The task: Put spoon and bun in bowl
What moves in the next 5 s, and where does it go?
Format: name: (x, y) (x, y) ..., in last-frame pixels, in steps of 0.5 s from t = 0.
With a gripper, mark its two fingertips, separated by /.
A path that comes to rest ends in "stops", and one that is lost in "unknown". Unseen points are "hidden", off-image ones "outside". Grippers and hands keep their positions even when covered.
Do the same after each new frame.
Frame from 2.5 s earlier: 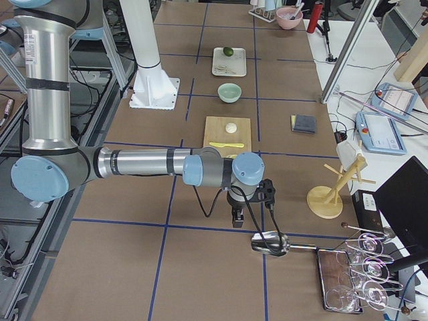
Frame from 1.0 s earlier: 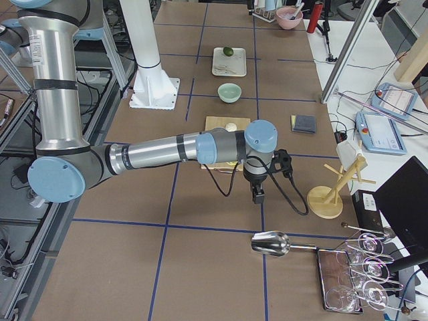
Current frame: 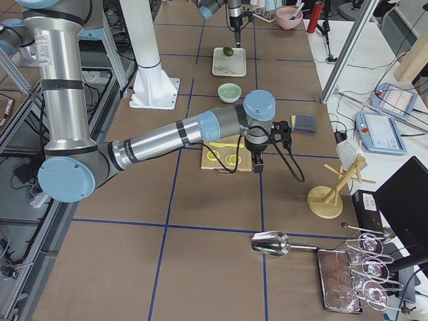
white spoon: (225, 70) (225, 70) (225, 70) (225, 70) (225, 70) (225, 70) (225, 70) (225, 70) (232, 65) (243, 57) (242, 59)
robot's left gripper: (238, 42)/(237, 48) (233, 53)/(232, 59) (230, 59)/(230, 66) (229, 64)/(228, 70) (228, 65)/(227, 71) (228, 67)/(227, 72) (227, 68)/(227, 72) (227, 70)/(227, 71) (232, 66)/(232, 67) (243, 58)/(243, 59) (244, 60)/(245, 61)
robot's right gripper: (253, 148)/(256, 169) (248, 133)/(250, 152) (246, 126)/(247, 144) (243, 122)/(244, 140) (240, 122)/(242, 138) (239, 118)/(241, 134) (238, 116)/(239, 131) (237, 116)/(239, 131) (236, 113)/(237, 128) (232, 113)/(234, 127) (229, 117)/(231, 130)

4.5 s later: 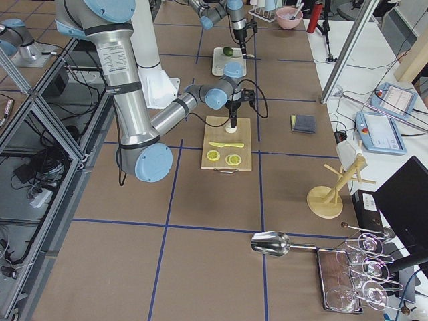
white round bun: (231, 128) (231, 128) (231, 128) (232, 126) (234, 122) (242, 115) (245, 111) (243, 105) (240, 96) (238, 89) (236, 87)
white spoon: (244, 56) (242, 60) (240, 63) hidden hidden hidden hidden hidden hidden (236, 89) (236, 89)
robot's left gripper: (244, 57)/(244, 58) (244, 60)/(244, 61) (239, 66)/(240, 66) (239, 69)/(240, 70) (238, 78)/(239, 79) (238, 83)/(239, 84) (238, 82)/(240, 84) (241, 72)/(247, 77) (249, 49)/(252, 56) (254, 29)/(255, 37) (258, 13)/(257, 22)
robot's right gripper: (232, 114)/(233, 127) (229, 118)/(231, 130) (230, 122)/(232, 133) (231, 127)/(231, 130) (235, 120)/(235, 123) (242, 114)/(242, 115) (244, 111)/(244, 112) (245, 107)/(246, 108) (244, 97)/(244, 99) (236, 88)/(237, 89) (232, 82)/(232, 83)

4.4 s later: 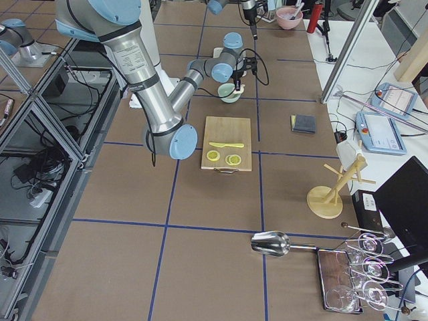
white round bun: (238, 90) (236, 87) (234, 85) (231, 89) (229, 96) stops
robot's left gripper: (253, 33)/(254, 40) (257, 16)/(256, 25) outside/(257, 9) outside/(253, 1) outside outside outside outside stops
robot's right gripper: (238, 89)/(238, 91) (232, 82)/(233, 84) (232, 78)/(232, 84) (232, 72)/(232, 84) (232, 70)/(233, 82) (242, 66)/(242, 80) (256, 86)/(258, 101) (262, 111)/(265, 127) (258, 144)/(264, 163) (254, 186)/(261, 209) (247, 208)/(250, 232)

